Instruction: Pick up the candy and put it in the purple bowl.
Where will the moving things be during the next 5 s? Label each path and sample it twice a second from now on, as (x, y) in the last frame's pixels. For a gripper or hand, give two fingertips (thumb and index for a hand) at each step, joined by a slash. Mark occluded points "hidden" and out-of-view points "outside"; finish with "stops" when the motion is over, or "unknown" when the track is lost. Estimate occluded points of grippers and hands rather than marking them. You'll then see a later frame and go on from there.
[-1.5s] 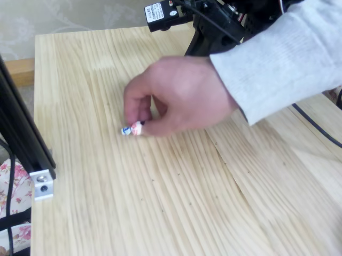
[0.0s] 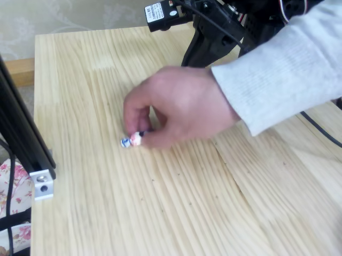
black robot gripper: (182, 79)/(181, 76) (182, 79)/(181, 76) (182, 79)/(181, 76) (182, 79)/(181, 76) (182, 79)/(181, 76) (182, 79)/(181, 76) (182, 79)/(181, 76) (181, 78)/(180, 75) (181, 78)/(180, 74) (179, 83)/(177, 79) (173, 97)/(170, 91)
human hand: (143, 141)/(132, 134) (143, 141)/(132, 133) (143, 141)/(133, 131) (164, 143)/(148, 128) (216, 146)/(187, 122) (247, 148)/(209, 118) outside outside outside outside outside

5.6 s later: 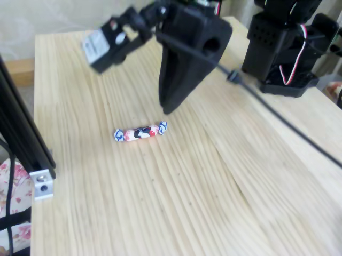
wrapped candy: (141, 133) (141, 133) (149, 127) (193, 96) (237, 66) (263, 48) hidden hidden hidden hidden hidden
black robot gripper: (167, 114)/(162, 106) (157, 131)/(150, 114) (159, 139)/(150, 116) (203, 108)/(192, 92) (248, 78)/(234, 68) (275, 60)/(260, 53) outside outside outside outside outside

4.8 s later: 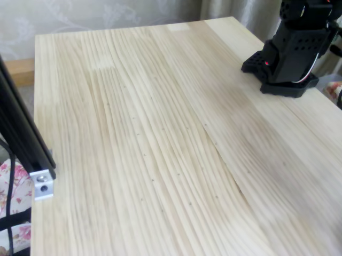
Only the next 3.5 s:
black robot gripper: outside outside (238, 110)/(233, 108) (207, 93)/(204, 90) (176, 76)/(175, 73) stops

